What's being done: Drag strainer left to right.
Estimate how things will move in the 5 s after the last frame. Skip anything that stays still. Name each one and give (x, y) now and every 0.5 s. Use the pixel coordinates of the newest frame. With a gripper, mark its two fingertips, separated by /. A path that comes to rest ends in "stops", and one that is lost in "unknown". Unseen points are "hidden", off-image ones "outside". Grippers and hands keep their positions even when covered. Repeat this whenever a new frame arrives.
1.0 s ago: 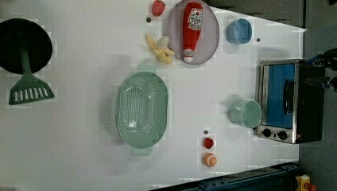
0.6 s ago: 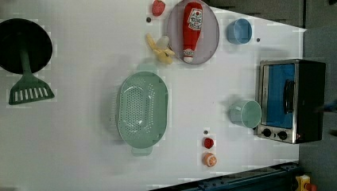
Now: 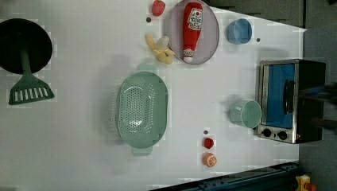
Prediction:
green oval strainer: (142, 110) (142, 110) (142, 110) (142, 110) (142, 110) (147, 110) (157, 109) (175, 106) (195, 103) (212, 100) (223, 99)
black robot gripper: (298, 94)/(311, 122) (177, 114)/(193, 143) (156, 93)/(167, 122) (152, 92)/(159, 119) (148, 92)/(153, 117) (152, 93)/(155, 117) (162, 94)/(166, 118) (180, 92)/(182, 115) (198, 90)/(199, 112) (214, 88)/(214, 109) (228, 87)/(228, 107)

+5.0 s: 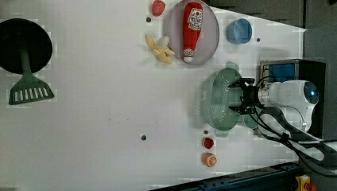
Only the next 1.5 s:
black robot gripper: (228, 87)/(229, 107) (226, 88)/(228, 108) (258, 79)/(267, 101) (303, 73)/(313, 101)

